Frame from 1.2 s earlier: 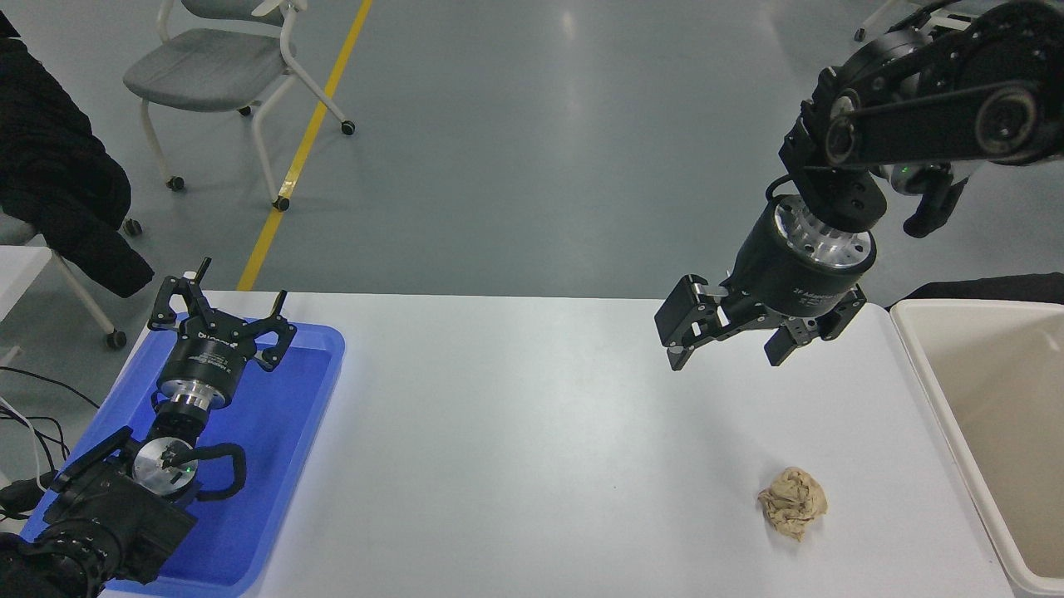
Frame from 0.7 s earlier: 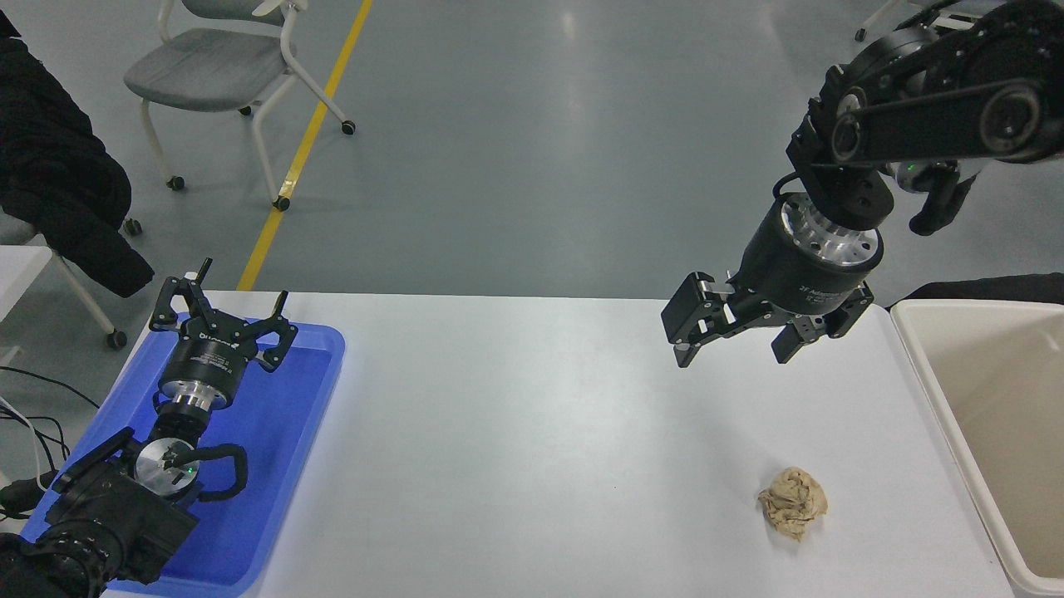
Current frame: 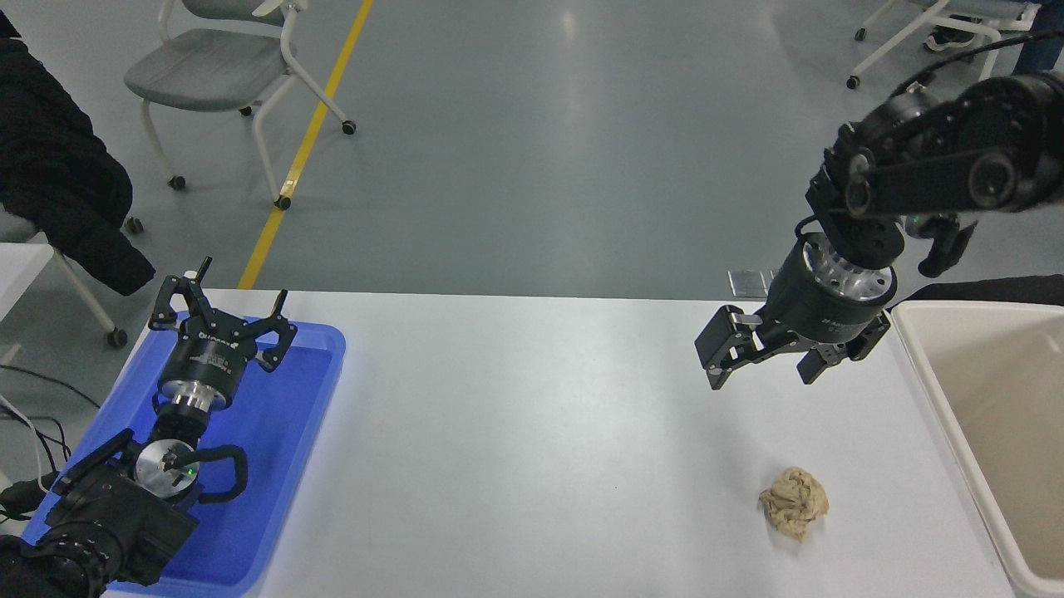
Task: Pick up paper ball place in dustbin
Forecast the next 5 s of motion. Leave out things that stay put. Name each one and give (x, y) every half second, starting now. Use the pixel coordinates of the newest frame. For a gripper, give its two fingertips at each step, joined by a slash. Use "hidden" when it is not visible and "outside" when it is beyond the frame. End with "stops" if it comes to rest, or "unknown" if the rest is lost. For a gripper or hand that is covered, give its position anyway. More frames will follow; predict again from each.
crumpled brown paper ball: (793, 502) (793, 502) (793, 502) (790, 500) (787, 494) (860, 416) (916, 364) (969, 337) hidden hidden (1042, 421)
robot's right gripper: (730, 386)/(811, 381) (756, 447)/(826, 449) (760, 498)/(825, 503) (781, 516)/(781, 516) (781, 507)/(781, 507) (843, 441)/(843, 441) (903, 370)/(903, 370) (977, 344)/(977, 344) outside outside (1052, 435)/(1052, 435)

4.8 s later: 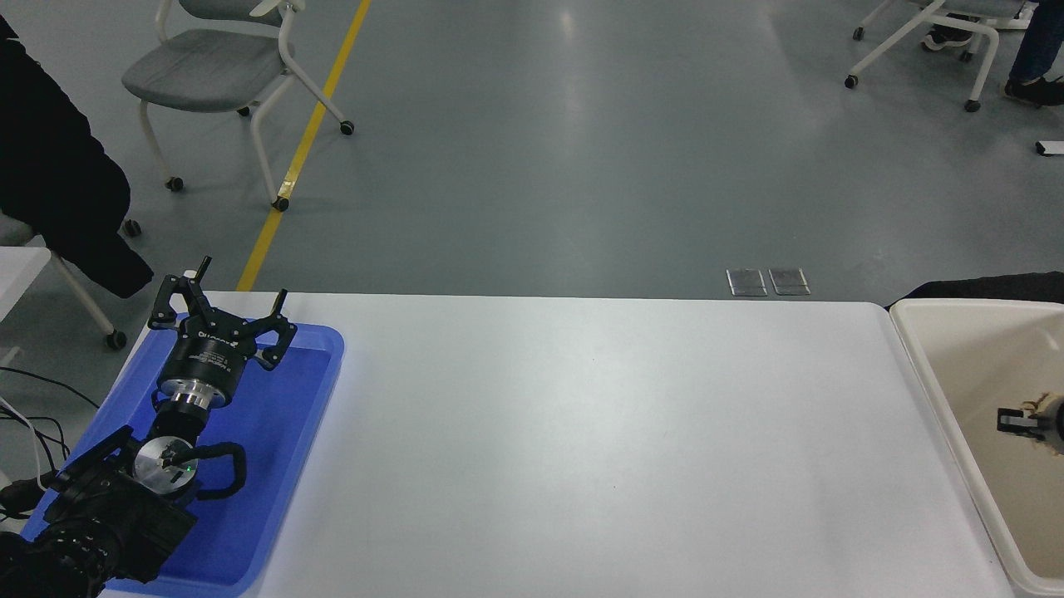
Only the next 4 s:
crumpled brown paper ball: (1042, 422) (1039, 418) (1033, 408) (1031, 397) hidden hidden hidden hidden hidden
robot's right gripper: (1051, 436)/(1051, 436) (1049, 430)/(1049, 430) (1005, 415)/outside (994, 401)/outside (981, 378)/(1062, 398) (865, 250)/(907, 295) (794, 158)/(774, 226) (792, 170)/(746, 227) (821, 226)/(764, 269)

